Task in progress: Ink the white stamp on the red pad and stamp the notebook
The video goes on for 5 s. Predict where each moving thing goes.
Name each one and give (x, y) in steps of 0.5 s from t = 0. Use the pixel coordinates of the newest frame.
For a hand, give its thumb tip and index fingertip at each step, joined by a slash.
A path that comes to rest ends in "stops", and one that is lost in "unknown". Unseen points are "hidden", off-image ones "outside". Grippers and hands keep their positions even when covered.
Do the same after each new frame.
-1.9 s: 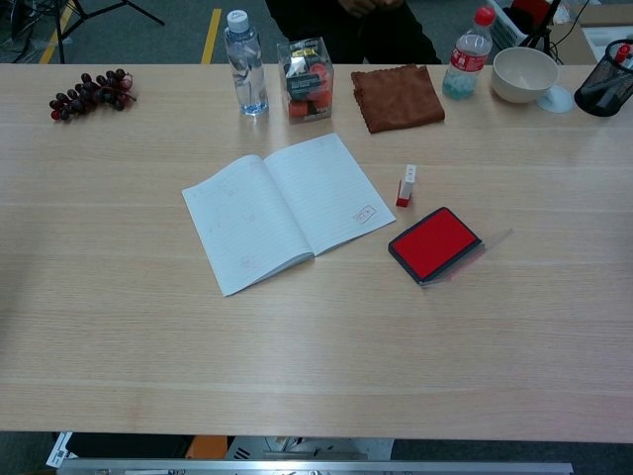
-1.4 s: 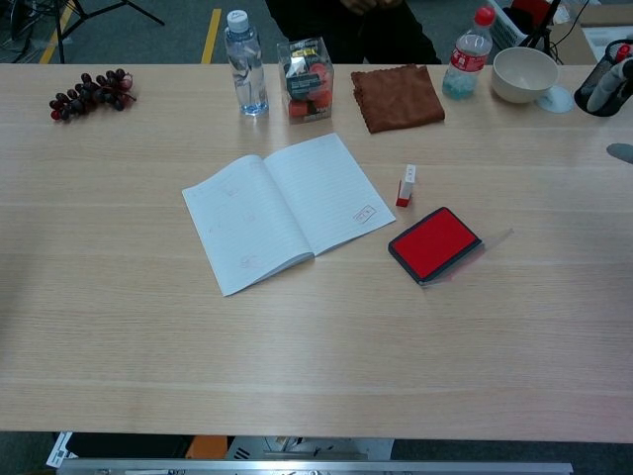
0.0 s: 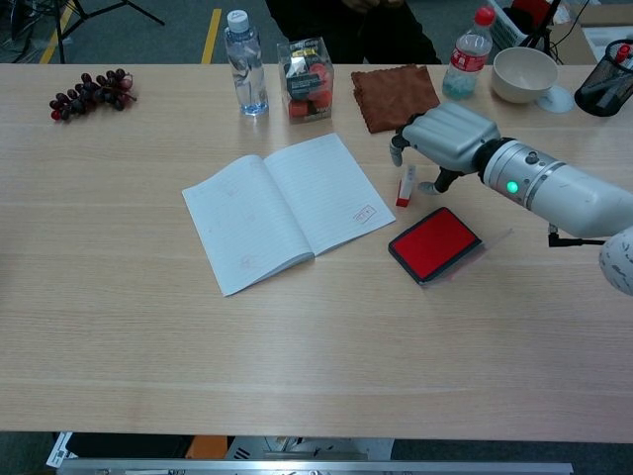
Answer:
white stamp with red base: (407, 186) (406, 187) (408, 190) (408, 188) (406, 187) (411, 189) (453, 207) (449, 221) (442, 225) (441, 226) (438, 220)
grey robot hand: (420, 186)/(398, 163) (414, 188)/(397, 168) (415, 189)/(408, 176) (415, 185)/(408, 174) (413, 185)/(406, 174) (420, 188)/(414, 177) (462, 206)/(454, 196) (457, 220)/(449, 210) (449, 223)/(441, 213) (448, 225)/(439, 215) (444, 220)/(435, 209)

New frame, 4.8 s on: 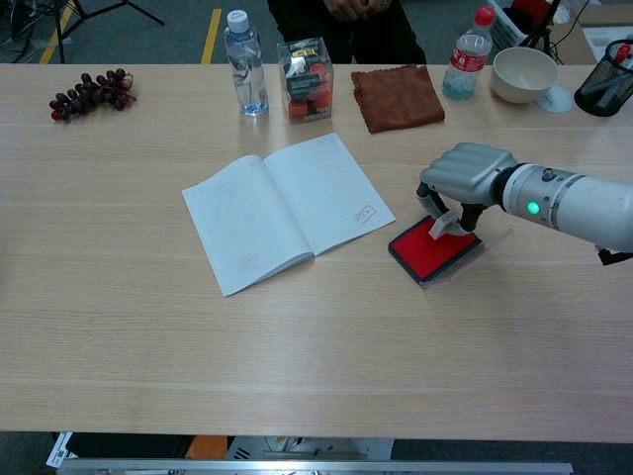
white stamp with red base: (441, 228) (432, 208) (396, 187) (367, 188) (354, 189) (353, 189) (352, 188) (370, 172) (421, 147) (431, 166) (420, 177)
grey robot hand: (447, 228)/(438, 217) (439, 208)/(431, 197) (404, 186)/(395, 175) (372, 187)/(365, 175) (358, 188)/(351, 177) (357, 189)/(349, 178) (356, 188)/(349, 176) (377, 172)/(368, 160) (427, 148)/(418, 134) (436, 167)/(427, 154) (425, 177)/(417, 164)

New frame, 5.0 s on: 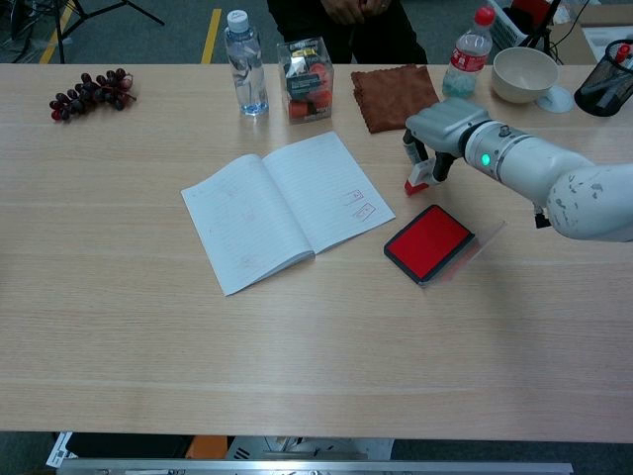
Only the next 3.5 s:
grey robot hand: (425, 177)/(417, 164) (424, 178)/(416, 166) (424, 179)/(414, 166) (427, 170)/(411, 150) (485, 111)/(476, 98) outside outside outside

